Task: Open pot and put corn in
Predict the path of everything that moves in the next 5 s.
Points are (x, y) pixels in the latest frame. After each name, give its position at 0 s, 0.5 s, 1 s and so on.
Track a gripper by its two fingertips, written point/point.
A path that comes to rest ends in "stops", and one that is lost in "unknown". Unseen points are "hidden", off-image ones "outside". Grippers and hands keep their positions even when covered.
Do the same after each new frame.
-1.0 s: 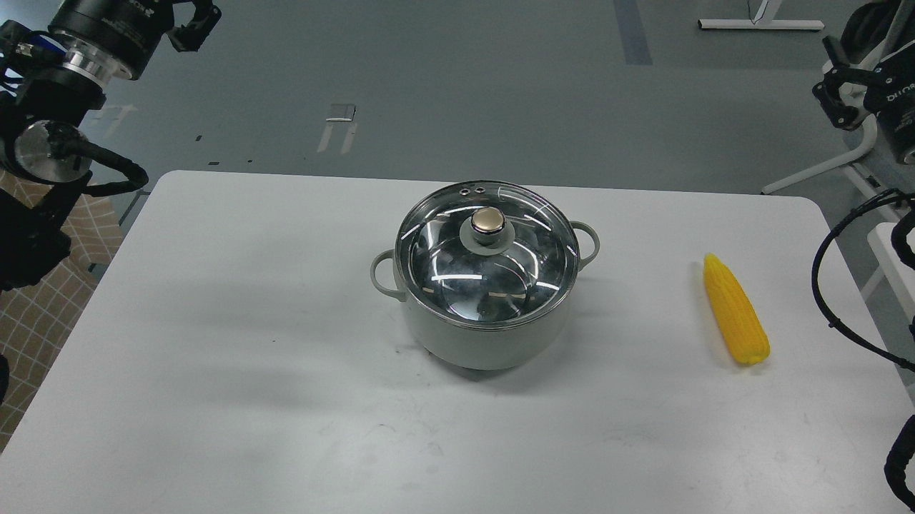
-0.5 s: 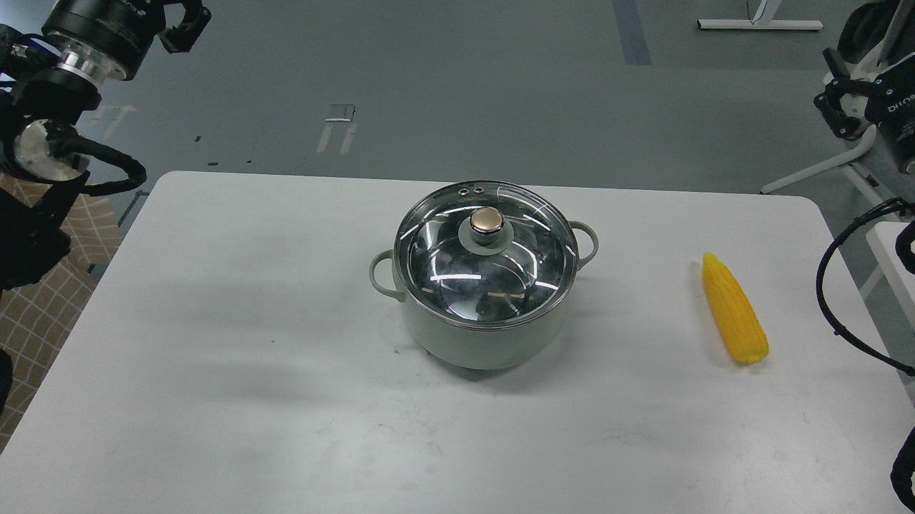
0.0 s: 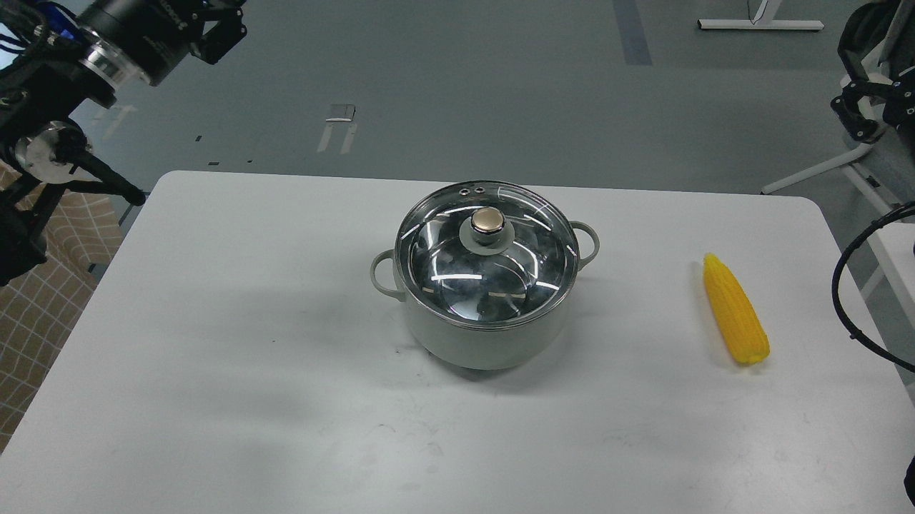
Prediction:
glass pot lid: (488, 253) (488, 253) (488, 253) (488, 253) (491, 254) (496, 256) (443, 243) (301, 211) (216, 265) (221, 291) (223, 301)
robot's left gripper: outside (475, 72)/(436, 61) (517, 221)/(489, 180) (504, 226)/(481, 196) (502, 235)/(490, 218) (509, 235)/(498, 219) (501, 207)/(490, 191) (319, 165)/(305, 153) (217, 245)/(201, 236) (232, 264)/(213, 256) (235, 277)/(198, 264)
robot's right gripper: outside/(854, 46) outside/(858, 58) outside/(870, 72) outside/(869, 69) outside/(868, 72) outside/(867, 76) outside/(865, 82) outside/(860, 87) outside/(855, 89) outside/(854, 102) outside/(850, 104)

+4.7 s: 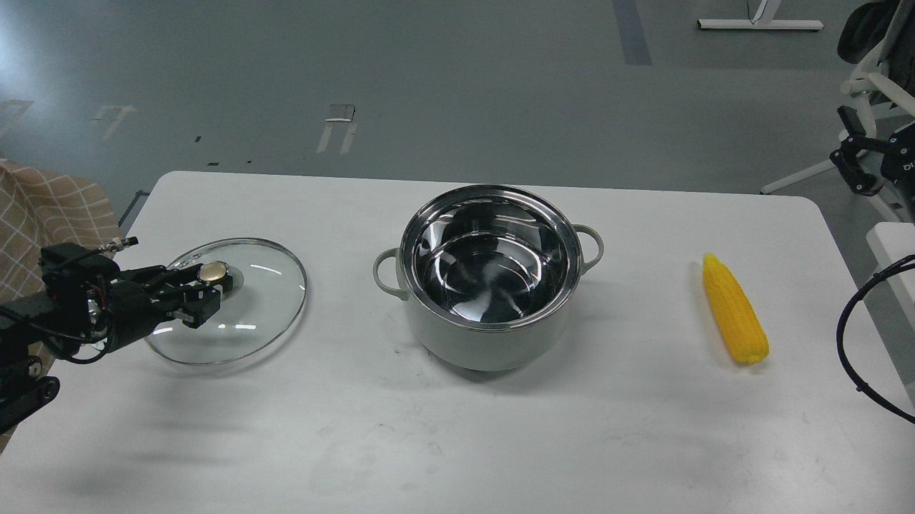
yellow corn cob: (736, 310) (736, 310) (736, 310) (736, 310) (736, 310) (667, 280) (583, 243) (501, 211) (494, 245) (497, 263) (496, 278)
robot's left gripper: (231, 275)/(211, 267) (233, 274)/(196, 262) (176, 46)/(157, 76) outside outside outside outside outside outside outside outside
robot's right gripper: outside/(852, 102) outside/(846, 130) outside/(912, 165) (776, 200)/(829, 220) (718, 290)/(761, 295) (726, 301)/(726, 301) (689, 147)/(689, 147) (494, 212)/(494, 212) (481, 242)/(502, 234) (471, 248)/(519, 233) (536, 66)/(583, 80)

